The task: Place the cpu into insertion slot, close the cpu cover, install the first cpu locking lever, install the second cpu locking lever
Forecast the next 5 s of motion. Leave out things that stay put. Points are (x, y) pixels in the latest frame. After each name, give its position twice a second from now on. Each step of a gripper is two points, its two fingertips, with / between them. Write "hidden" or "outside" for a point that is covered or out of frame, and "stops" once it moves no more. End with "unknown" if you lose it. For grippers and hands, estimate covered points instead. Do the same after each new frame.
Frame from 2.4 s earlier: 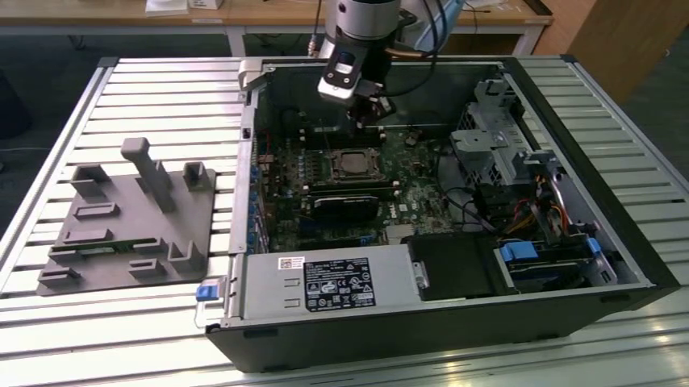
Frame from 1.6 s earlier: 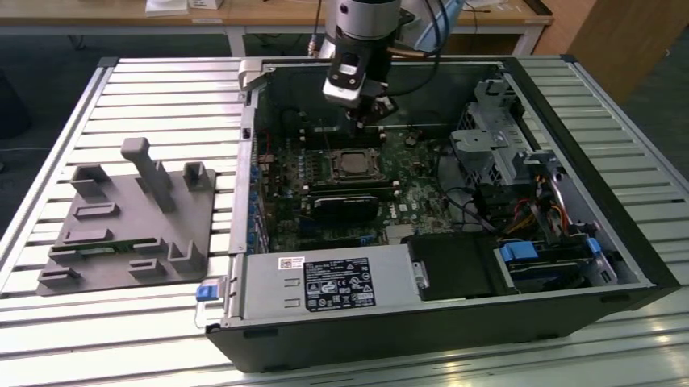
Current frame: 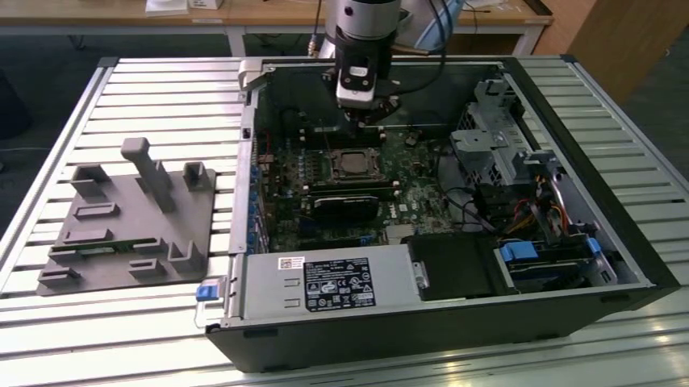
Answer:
gripper: (356, 141)/(355, 141) (356, 141)/(355, 141) (356, 141)/(355, 141) (355, 141)/(355, 141) (355, 141)/(354, 141) (355, 141)/(354, 141) (355, 141)/(354, 141) (355, 141)/(354, 141) (348, 141)/(347, 141) (342, 142)/(341, 142) (341, 142)/(340, 142)

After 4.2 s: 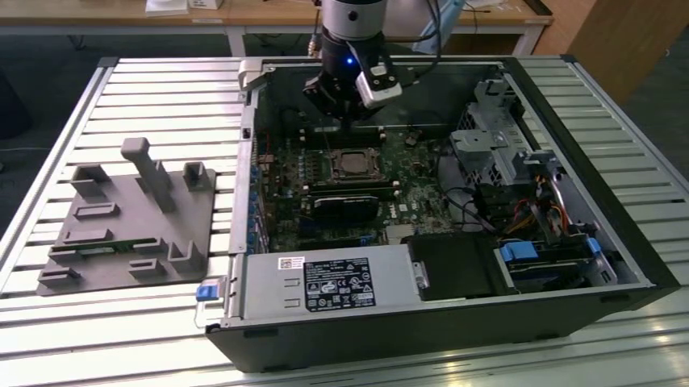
gripper: (345, 142)/(344, 142) (341, 142)/(341, 142) (340, 142)/(339, 142) (331, 143)/(330, 143) (325, 143)/(324, 143) (320, 143)/(320, 143) (318, 142)/(317, 142) (316, 140)/(315, 140) (315, 137)/(314, 137) (315, 136)/(314, 136) (321, 135)/(320, 135)

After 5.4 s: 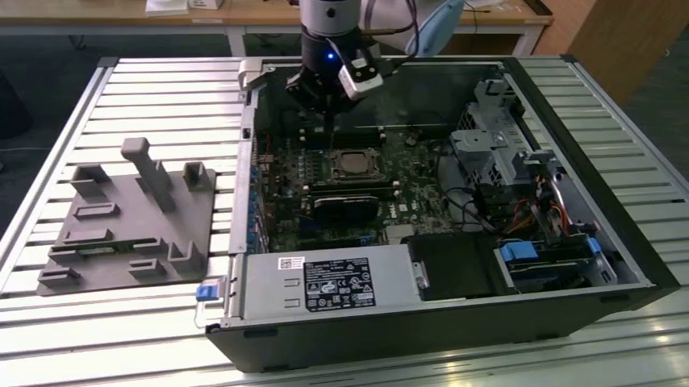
metal cpu locking lever: (332, 138) (346, 141) stops
gripper: (330, 135)/(329, 135) (337, 134)/(337, 134) (337, 132)/(336, 132) (340, 134)/(340, 134) (343, 137)/(342, 137) (345, 138)/(344, 138) (346, 138)/(345, 138) (347, 139)/(346, 140) (348, 141)/(347, 141) stops

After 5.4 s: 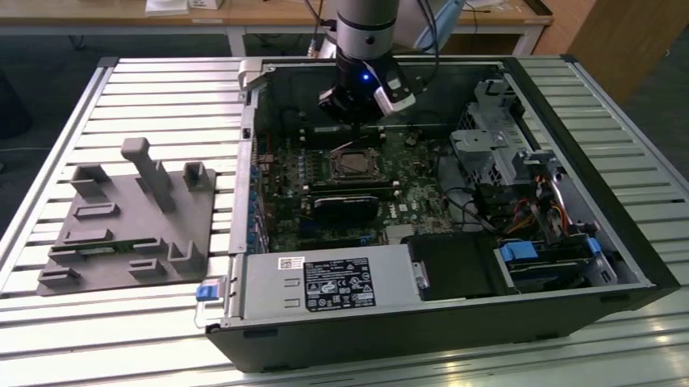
gripper: (353, 142)/(352, 142) (356, 143)/(355, 143) (357, 144)/(357, 144) (359, 146)/(358, 146) (359, 148)/(358, 148) (359, 150)/(358, 150) (359, 150)/(358, 150) (359, 149)/(358, 149) (359, 151)/(359, 151) stops

